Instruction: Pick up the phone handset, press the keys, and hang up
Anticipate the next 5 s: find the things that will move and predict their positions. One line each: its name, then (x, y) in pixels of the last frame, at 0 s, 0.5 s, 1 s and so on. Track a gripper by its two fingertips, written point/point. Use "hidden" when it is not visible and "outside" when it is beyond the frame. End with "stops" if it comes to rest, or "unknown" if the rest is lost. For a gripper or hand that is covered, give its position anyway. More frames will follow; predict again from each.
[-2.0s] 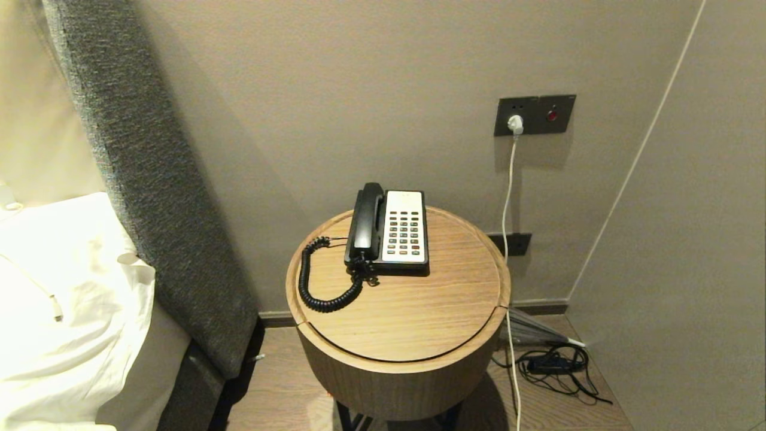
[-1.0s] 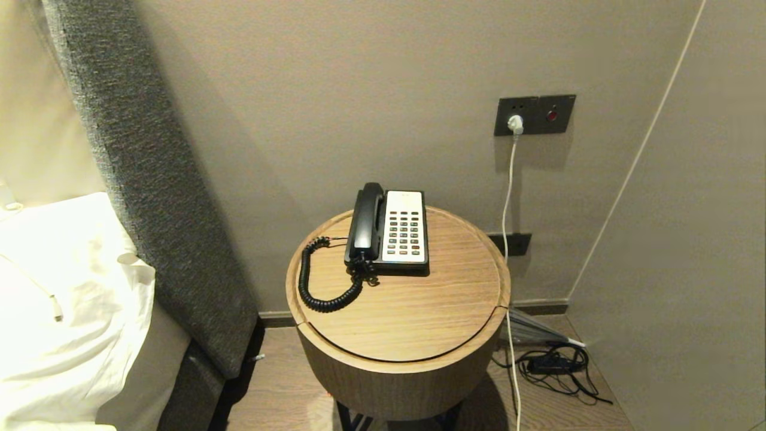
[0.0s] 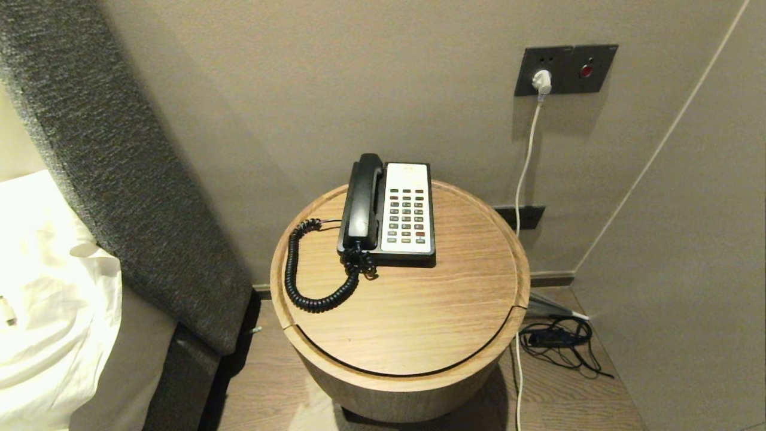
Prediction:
black phone handset: (363, 202) (359, 189) (355, 180) (352, 171) (349, 162) stops
phone base with white keypad: (388, 214) (388, 202) (388, 193) (388, 185) (389, 177) stops
robot's left gripper: outside outside outside outside outside outside outside (96, 138)/(98, 138) (261, 148)/(265, 148) (267, 132)/(309, 131) (287, 134)/(367, 130)

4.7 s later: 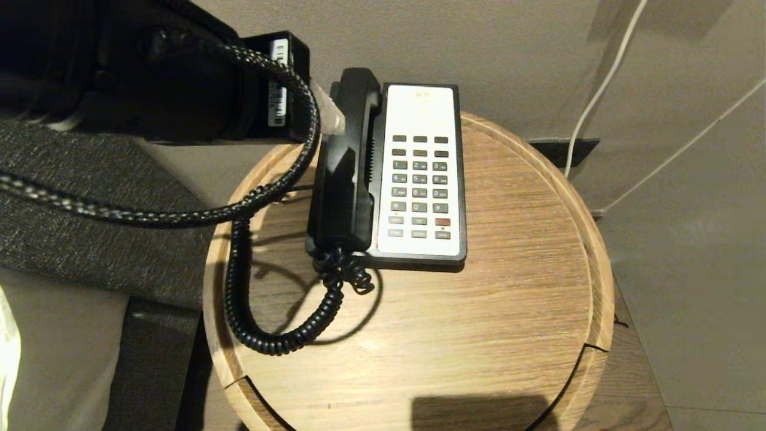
black phone handset: (348, 160) (348, 160) (348, 160) (348, 160) (348, 160) (329, 152) (264, 119) (207, 91) hidden hidden hidden
robot's left gripper: (274, 130)/(338, 127) (294, 141)/(381, 141) (297, 146)/(389, 157) (304, 147)/(397, 159) (332, 152)/(370, 158) (320, 146)/(359, 151) (261, 104)/(303, 101) (117, 22)/outside outside outside outside

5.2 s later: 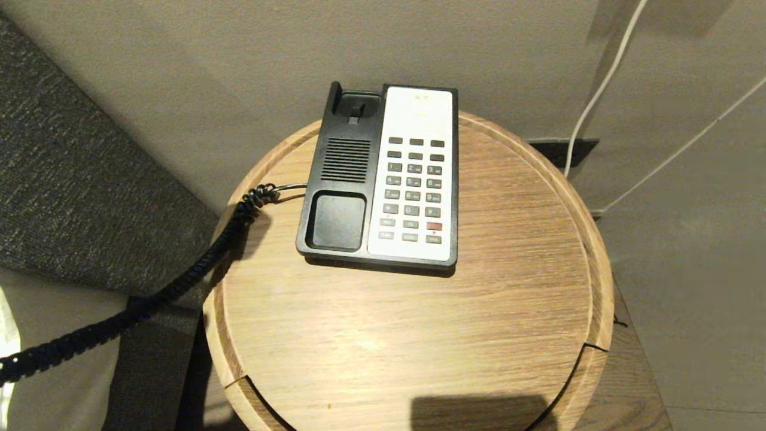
robot's right gripper: outside outside (626, 98)/(626, 99) (485, 126)/(487, 126) (462, 157)/(464, 157) (447, 169)/(449, 169) (437, 171)/(438, 171) (437, 170)/(439, 170) (439, 167)/(441, 167) (439, 163)/(440, 163) (431, 173)/(433, 173)

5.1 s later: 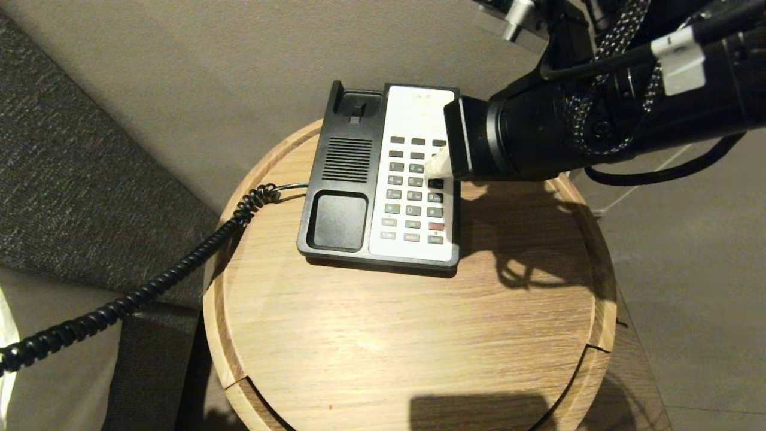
robot's right gripper: (430, 175)/(432, 175) (438, 181)/(440, 181) (441, 187)/(442, 187) (442, 180)/(444, 180) (438, 183)/(440, 183) (433, 188)/(435, 188) (432, 186)/(434, 186) (431, 180)/(432, 180) (438, 196)/(440, 196) (432, 200)/(434, 200) (435, 203)/(437, 203)

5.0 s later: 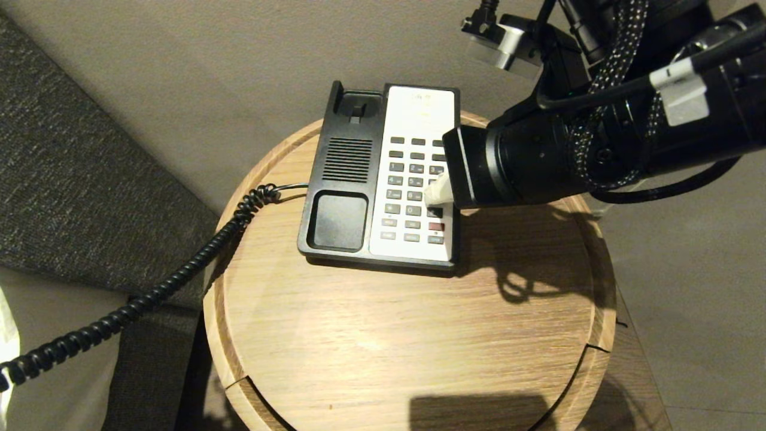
robot's right gripper: (435, 203)/(437, 203) (436, 200)/(437, 200) (439, 217)/(440, 216) (438, 228)/(440, 228) (442, 231)/(444, 231) (446, 241)/(448, 241) (442, 240)/(444, 240) (444, 238)/(446, 238) (438, 245)/(440, 245) (435, 245)/(437, 244) (438, 252)/(440, 252)

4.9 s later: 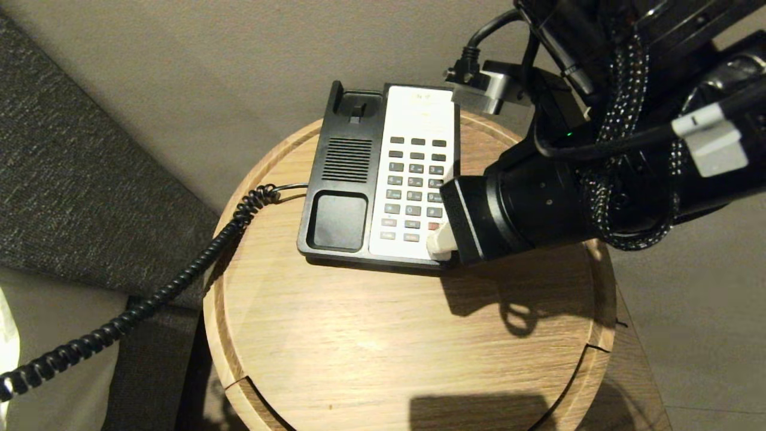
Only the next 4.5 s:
black phone handset: hidden hidden hidden hidden hidden (305, 165) (310, 157) (324, 150) (336, 147) (343, 154)
robot's left gripper: outside outside outside outside (136, 80)/(150, 46) (291, 134)/(341, 136) (295, 139)/(339, 143) (310, 127)/(353, 128) (318, 129)/(359, 129) (327, 136)/(367, 138)
robot's right gripper: (437, 250)/(439, 249) (439, 236)/(441, 236) (455, 221)/(457, 221) (652, 127)/(654, 128) outside stops

